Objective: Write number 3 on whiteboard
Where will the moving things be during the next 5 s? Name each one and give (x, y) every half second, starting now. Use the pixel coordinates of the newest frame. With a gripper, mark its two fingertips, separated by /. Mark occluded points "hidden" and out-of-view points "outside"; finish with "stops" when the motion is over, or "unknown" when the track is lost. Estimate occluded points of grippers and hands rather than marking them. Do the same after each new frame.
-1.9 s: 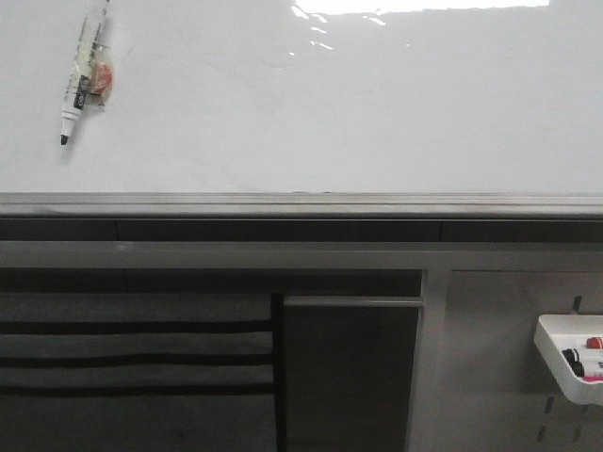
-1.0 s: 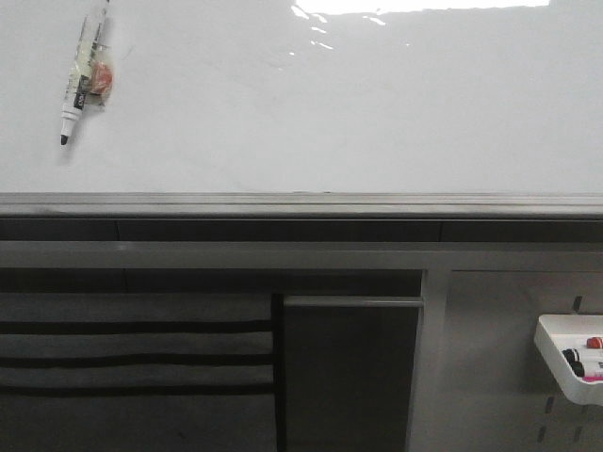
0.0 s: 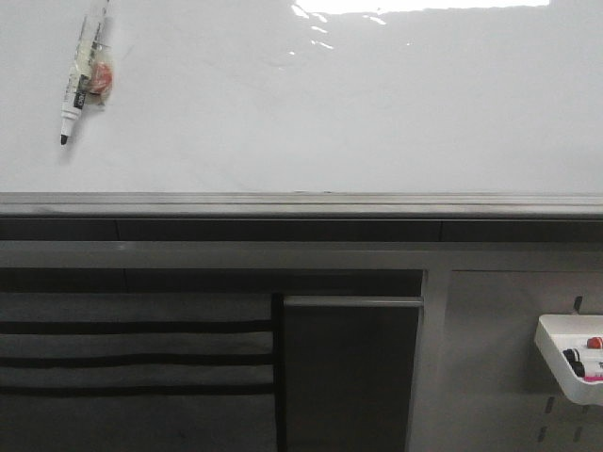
white marker with taped red magnet: (87, 69) (87, 69) (87, 69) (87, 69) (87, 69) (87, 69) (87, 69) (87, 69) (85, 69) (93, 62) (116, 44)
left gripper: outside outside outside outside outside outside (32, 89)/(5, 71) (105, 122)/(74, 64) (96, 109)/(74, 76) (86, 103)/(74, 83) (76, 107)/(75, 85)

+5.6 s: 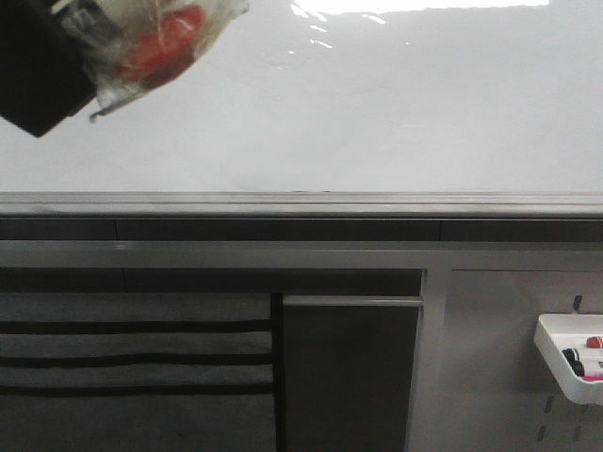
white marker with taped red magnet: (143, 23) (167, 26) (191, 29) (215, 32) (406, 48) (481, 46) (396, 31) (383, 76) (393, 106) (400, 117) (349, 63)
left gripper: (64, 111)/(75, 87) (65, 94)/(80, 60) (67, 78)/(85, 34) (68, 61)/(89, 8) outside outside outside outside outside outside outside
right gripper: outside outside outside (275, 11)/(294, 13) (441, 32)/(464, 37) (501, 31)/(524, 37) (412, 15)/(433, 20) (388, 63)/(410, 67) (399, 95)/(422, 97) (408, 105)/(432, 108) (363, 52)/(387, 54)

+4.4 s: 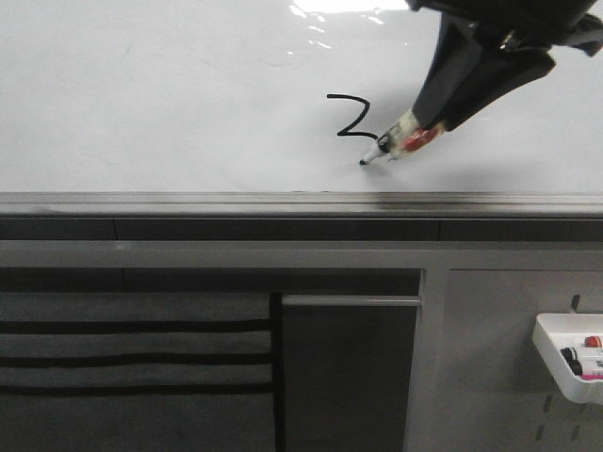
white marker with taped red magnet: (412, 131) (354, 61) (330, 69) (304, 63) (288, 54) (288, 56) (237, 33) (84, 24) (54, 49) (54, 66) (52, 69)
left gripper: outside outside outside outside (230, 137)/(223, 70) (237, 129)/(231, 85) (198, 99)/(189, 66) (80, 76)/(78, 29) (63, 98)/(68, 52) (56, 70)/(50, 33) outside
right gripper: (419, 120)/(443, 121) (365, 49)/(388, 53) (357, 65)/(380, 59) (340, 64)/(363, 52) (326, 56)/(349, 42) (328, 59)/(352, 42) outside outside outside outside outside

